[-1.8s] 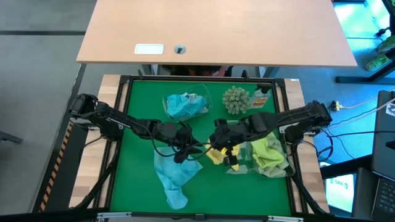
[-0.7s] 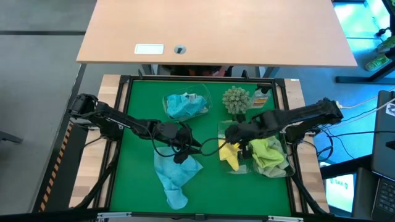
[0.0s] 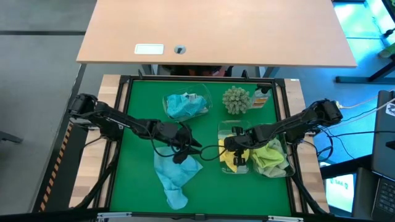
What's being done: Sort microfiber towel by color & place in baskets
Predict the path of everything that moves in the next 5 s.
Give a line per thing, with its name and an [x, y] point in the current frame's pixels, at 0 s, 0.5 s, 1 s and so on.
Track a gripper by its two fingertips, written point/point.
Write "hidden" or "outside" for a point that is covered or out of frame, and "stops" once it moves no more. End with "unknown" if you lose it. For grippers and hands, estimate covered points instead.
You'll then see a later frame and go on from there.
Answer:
light blue microfiber towel: [175, 173] [175, 173] [175, 173] [175, 173] [175, 173] [176, 173] [180, 172] [189, 168] [198, 161] [199, 130] [197, 109]
robot's left gripper: [201, 147]/[201, 153] [199, 156]/[197, 162] [182, 175]/[179, 181] [175, 182]/[172, 188] [173, 177]/[171, 184] [173, 175]/[172, 181] [174, 174]/[174, 179] [182, 171]/[182, 171] [188, 154]/[188, 154] [190, 128]/[190, 128] [189, 103]/[189, 103]
robot's right gripper: [230, 149]/[230, 148] [229, 152]/[229, 147] [228, 154]/[228, 145] [228, 153]/[228, 144] [228, 154]/[227, 144] [229, 158]/[229, 148] [230, 158]/[230, 149] [232, 157]/[232, 148] [230, 153]/[230, 144] stops

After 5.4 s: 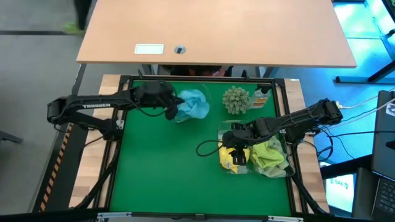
robot's left gripper: [184, 100]/[184, 100] [182, 99]/[182, 99] [181, 103]/[181, 103] [186, 102]/[187, 104] [188, 97]/[191, 100] [185, 90]/[187, 95] [177, 80]/[178, 86] [135, 76]/[136, 82] [128, 90]/[129, 96] [139, 100]/[139, 106] [151, 106]/[151, 112]
robot's right gripper: [230, 153]/[229, 144] [229, 153]/[229, 144] [229, 153]/[229, 144] [229, 153]/[229, 144] [229, 153]/[229, 144] [229, 154]/[229, 144] [230, 153]/[230, 145] [229, 137]/[229, 137] [245, 122]/[245, 120] [252, 122]/[252, 121] [247, 128]/[247, 126]

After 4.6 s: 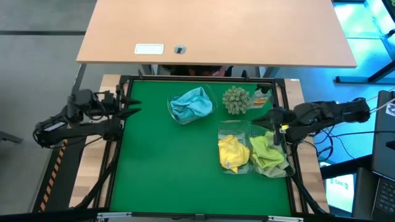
robot's left gripper: [141, 102]/[141, 108] [153, 108]/[153, 113] [157, 117]/[156, 123] [159, 117]/[158, 123] [159, 117]/[158, 123] [159, 117]/[158, 123] [159, 120]/[158, 125] [155, 121]/[153, 127] [150, 119]/[148, 125] stops
robot's right gripper: [252, 123]/[252, 122] [245, 129]/[245, 128] [241, 130]/[241, 128] [241, 132]/[240, 131] [240, 135]/[240, 133] [241, 136]/[241, 135] [242, 135]/[242, 133] [245, 131]/[245, 130] [246, 131]/[246, 130] [249, 130]/[249, 128] [249, 127]/[249, 125]

